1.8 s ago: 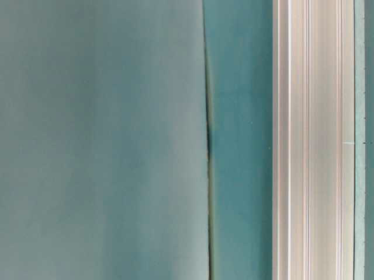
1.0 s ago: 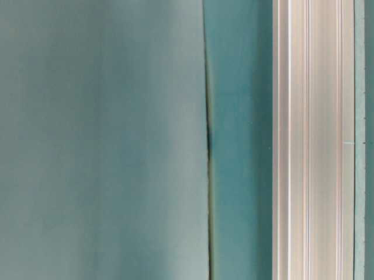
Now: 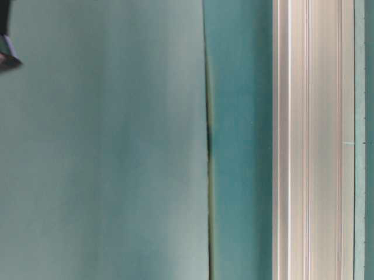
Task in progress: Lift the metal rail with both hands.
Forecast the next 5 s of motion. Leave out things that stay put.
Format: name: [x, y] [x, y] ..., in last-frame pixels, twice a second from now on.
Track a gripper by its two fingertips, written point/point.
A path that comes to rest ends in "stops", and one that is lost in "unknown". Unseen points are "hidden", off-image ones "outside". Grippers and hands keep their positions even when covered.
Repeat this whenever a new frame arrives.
silver metal rail: [313, 142] [313, 142] [313, 142] [313, 142] [313, 142] [313, 142] [313, 142] [313, 142] [295, 145] [230, 145] [144, 139]
left gripper: outside outside [225, 279]/[213, 271] [270, 272]/[246, 258] [316, 263]/[280, 245] [348, 260]/[303, 238] [352, 261]/[312, 244] [349, 260]/[318, 249] [326, 263]/[297, 252] [253, 269]/[231, 257] [173, 268]/[153, 254]
right gripper: outside [225, 0]/[209, 0] [241, 0]/[223, 8] [281, 2]/[254, 17] [322, 4]/[285, 26] [350, 7]/[306, 33] [352, 10]/[313, 32] [347, 13]/[318, 28] [328, 14]/[301, 30] [262, 8]/[239, 26] [173, 0]/[155, 16]

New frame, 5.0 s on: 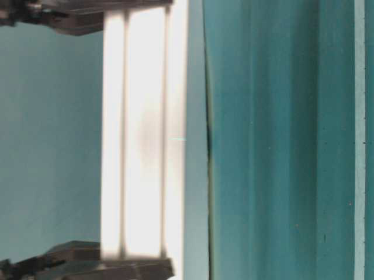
silver metal rail: [144, 139] [37, 134] hidden hidden hidden [5, 131] [121, 139] [212, 146] [266, 147] [289, 145] [306, 143]
left gripper: [173, 268]/[153, 254] [54, 268]/[41, 257] outside outside outside [21, 261]/[9, 252] [151, 260]/[132, 249] [245, 264]/[223, 252] [299, 262]/[274, 251] [322, 259]/[295, 248] [338, 256]/[309, 247]
right gripper: [172, 0]/[155, 16] [75, 0]/[61, 5] outside outside outside outside [164, 5]/[149, 23] [231, 16]/[211, 32] [291, 18]/[267, 35] [317, 17]/[291, 34] [336, 17]/[309, 33]

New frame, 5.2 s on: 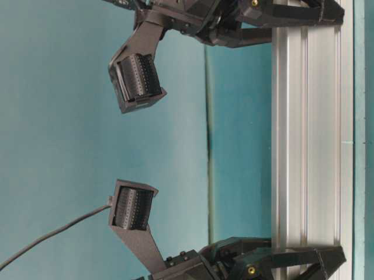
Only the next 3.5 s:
left gripper: [345, 255]/[316, 246] [345, 255]/[316, 246] [345, 255]/[315, 246] [346, 256]/[313, 246] [346, 262]/[305, 246] [277, 268]/[246, 248] [171, 273]/[153, 257] [82, 278]/[66, 269]
right gripper: [344, 16]/[316, 32] [344, 16]/[315, 32] [346, 16]/[313, 33] [353, 12]/[308, 35] [353, 14]/[307, 35] [290, 24]/[256, 42] [187, 23]/[168, 38] [92, 7]/[81, 20]

